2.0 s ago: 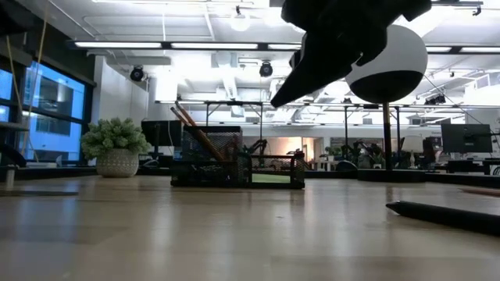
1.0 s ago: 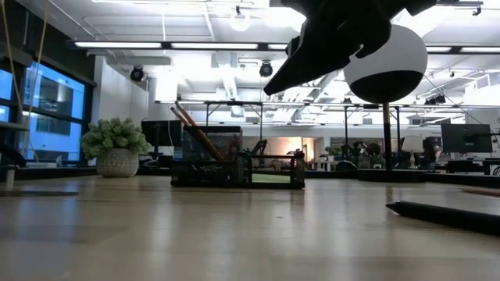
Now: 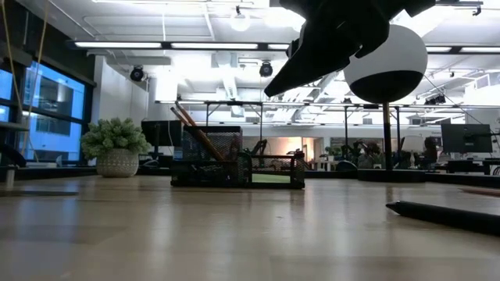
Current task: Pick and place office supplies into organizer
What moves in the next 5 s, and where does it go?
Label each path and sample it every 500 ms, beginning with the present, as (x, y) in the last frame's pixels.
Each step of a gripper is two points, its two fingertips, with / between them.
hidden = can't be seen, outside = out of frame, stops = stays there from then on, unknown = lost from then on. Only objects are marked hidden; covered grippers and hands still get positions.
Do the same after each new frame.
black-handled scissors: (16, 193) (16, 193) (14, 193) (9, 187) (9, 86) (50, 58) (91, 30) (94, 26) (91, 30) (91, 34) (102, 37)
robot's left gripper: outside outside outside outside outside (3, 43)/(3, 43) (59, 42)/(59, 42) (67, 42)/(66, 43) (61, 46)/(59, 46) (55, 51)/(54, 51) (68, 49)/(67, 49)
robot's right gripper: (268, 90)/(266, 93) (268, 89)/(265, 93) (267, 88)/(265, 92) (261, 75)/(260, 81) (234, 33)/(236, 44) (184, 39)/(188, 56) (138, 27)/(145, 46) (118, 38)/(128, 60) (121, 25)/(127, 50) (105, 10)/(116, 33) (99, 20)/(114, 46)

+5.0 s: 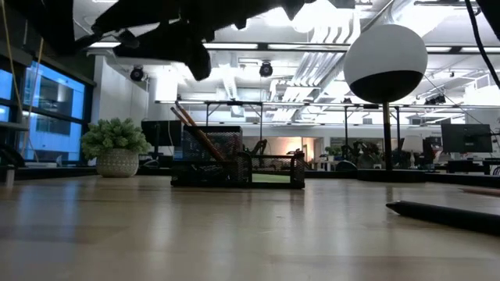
black-handled scissors: (102, 37) (126, 59) (145, 76) (177, 73) (195, 86) (198, 78) (204, 80) (207, 97) (207, 112) (206, 133) (202, 136)
robot's left gripper: (68, 49)/(67, 49) (71, 48)/(70, 49) (70, 46)/(53, 46) (86, 8)/(56, 1) outside outside outside (118, 4)/(114, 1) outside outside outside
robot's right gripper: (99, 20)/(114, 46) (109, 58)/(111, 61) (135, 94)/(135, 94) (172, 75)/(172, 75) (184, 80)/(184, 80) (192, 98)/(192, 98) (190, 82)/(190, 82) (199, 101)/(199, 101) (198, 105)/(199, 106) (193, 99)/(205, 102) (234, 84)/(242, 89)

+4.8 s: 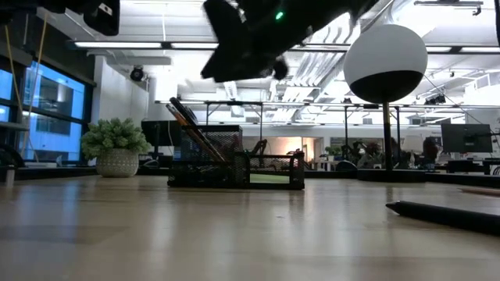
black pen: (457, 218) (457, 218) (457, 218) (458, 218) (458, 218) (471, 216) (485, 214) (484, 212) (421, 210) (348, 178) (241, 74)
robot's left gripper: outside outside outside outside outside outside (130, 14)/(126, 9) (139, 21)/(134, 14) (137, 22)/(133, 16) (139, 13)/(134, 8) outside
robot's right gripper: (201, 77)/(212, 81) (297, 100)/(302, 108) (444, 125)/(424, 127) outside/(473, 177) outside outside outside outside outside/(490, 263) (324, 174)/(323, 173) (235, 63)/(235, 62)

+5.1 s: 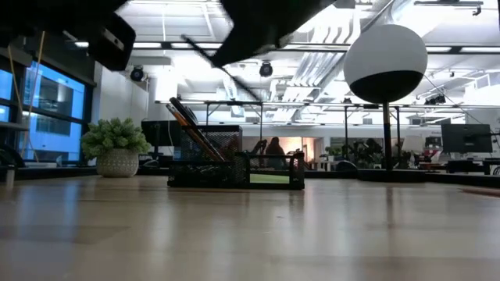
black pen: (221, 68) (205, 82) (201, 105) (204, 135) (205, 140) stops
wooden pencil with eraser: (488, 192) (488, 192) (488, 192) (488, 192) (488, 192) (488, 192) (488, 192) (488, 192) (488, 192) (486, 192) (478, 190)
robot's right gripper: (215, 62)/(217, 62) (194, 63)/(196, 64) (195, 87)/(199, 88) (197, 100)/(203, 104) (277, 68)/(279, 70) (384, 123)/(386, 123) (461, 147)/(463, 147) outside outside outside outside

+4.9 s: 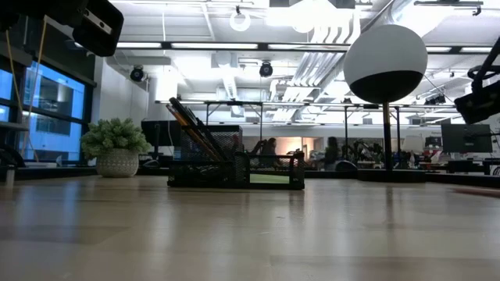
wooden pencil with eraser: (485, 192) (449, 181) (416, 170) (400, 164) (396, 166) (394, 182) (378, 196) (372, 193) stops
robot's left gripper: outside outside outside outside outside outside (249, 24)/(234, 17) (323, 22)/(323, 10) outside outside outside
robot's right gripper: outside outside (467, 181)/(467, 181) (430, 173)/(430, 173) (433, 173)/(433, 173) (440, 178)/(440, 178) (404, 139)/(404, 139) (427, 81)/(427, 81) (433, 150)/(433, 150) (445, 185)/(441, 183) (443, 203)/(436, 198)

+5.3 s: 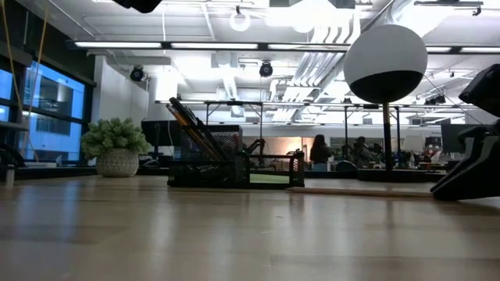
wooden pencil with eraser: (371, 193) (373, 189) (312, 103) (282, 59) (281, 56) (280, 60) (278, 63) (254, 48) (219, 31) (182, 18) (145, 4)
robot's left gripper: outside outside outside (262, 14)/(251, 34) (278, 52)/(275, 66) (275, 61)/(275, 62) (276, 63)/(276, 63) (279, 57)/(279, 57) outside outside outside
robot's right gripper: (442, 206)/(439, 204) (454, 202)/(453, 202) (383, 95)/(382, 96) (349, 43)/(349, 44) (349, 39)/(349, 39) (350, 40)/(350, 41) (349, 38)/(349, 42) outside outside outside outside

